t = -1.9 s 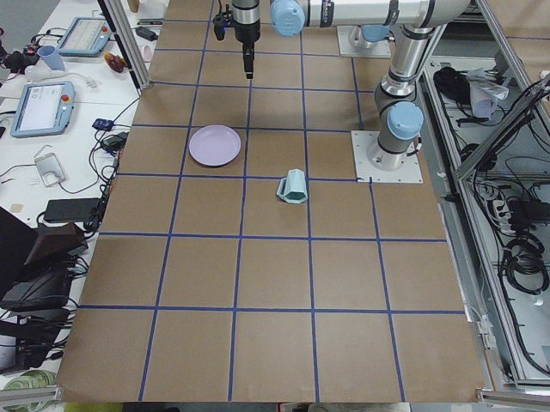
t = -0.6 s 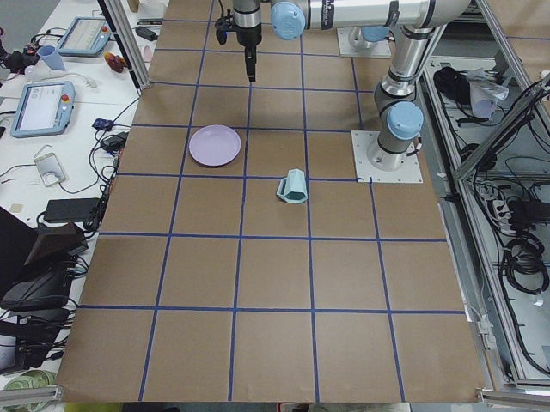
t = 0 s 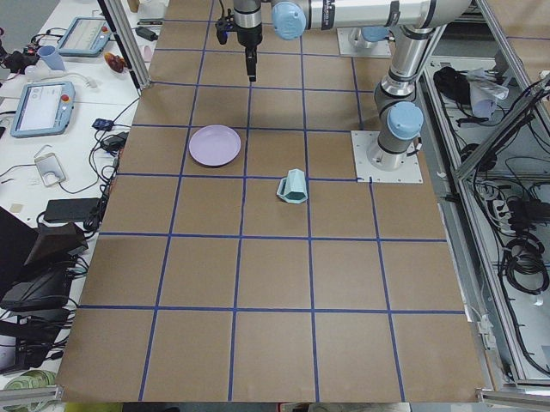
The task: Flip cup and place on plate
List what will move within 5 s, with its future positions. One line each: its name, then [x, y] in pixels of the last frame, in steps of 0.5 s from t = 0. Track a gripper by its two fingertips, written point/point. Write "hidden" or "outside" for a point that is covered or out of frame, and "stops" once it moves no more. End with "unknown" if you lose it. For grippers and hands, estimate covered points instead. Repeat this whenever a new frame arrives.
robot's left gripper: [253, 82]/[253, 65] [253, 83]/[253, 66] [253, 92]/[251, 74] [253, 107]/[249, 88] [255, 133]/[252, 111] [269, 168]/[265, 142] [281, 191]/[278, 164] [287, 201]/[286, 175] [293, 200]/[292, 175] [295, 197]/[293, 173] [294, 192]/[292, 169]

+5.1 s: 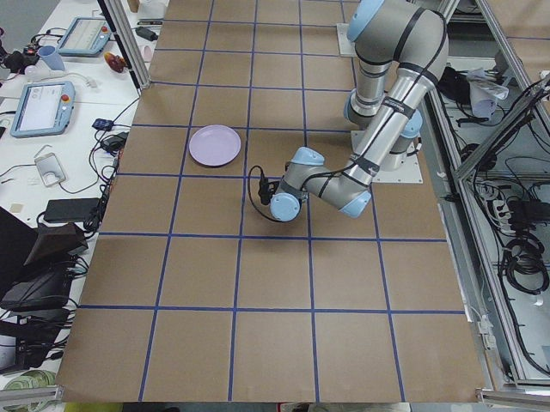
mint green faceted cup: [293, 186] hidden hidden hidden [266, 176] [251, 161] [236, 145] [228, 136] [220, 127] [218, 131] [218, 137]
robot's left gripper: [294, 191]/[292, 168] [294, 180]/[293, 174] [290, 180]/[289, 178] [281, 181]/[280, 178] [267, 169]/[267, 166] [253, 153]/[253, 150] [237, 136]/[237, 134] [229, 120]/[230, 118] [226, 118]/[227, 116] [224, 128]/[225, 126] [223, 133]/[224, 131]

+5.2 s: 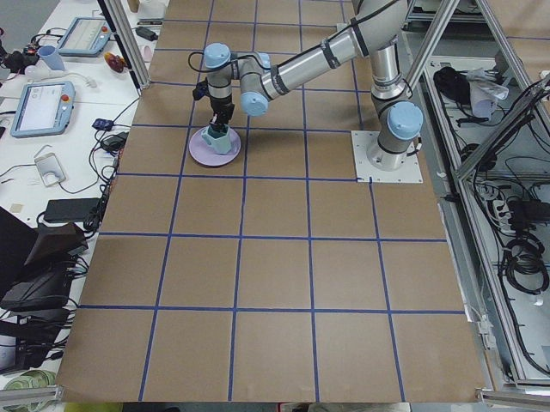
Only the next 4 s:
robot's left gripper: [223, 134]/[225, 132] [222, 136]/[227, 131] [217, 132]/[228, 121] [219, 121]/[228, 106] [225, 103]/[229, 86] [235, 91]/[236, 74] [242, 82]/[243, 65] [245, 83]/[246, 65] [246, 83]/[248, 65]

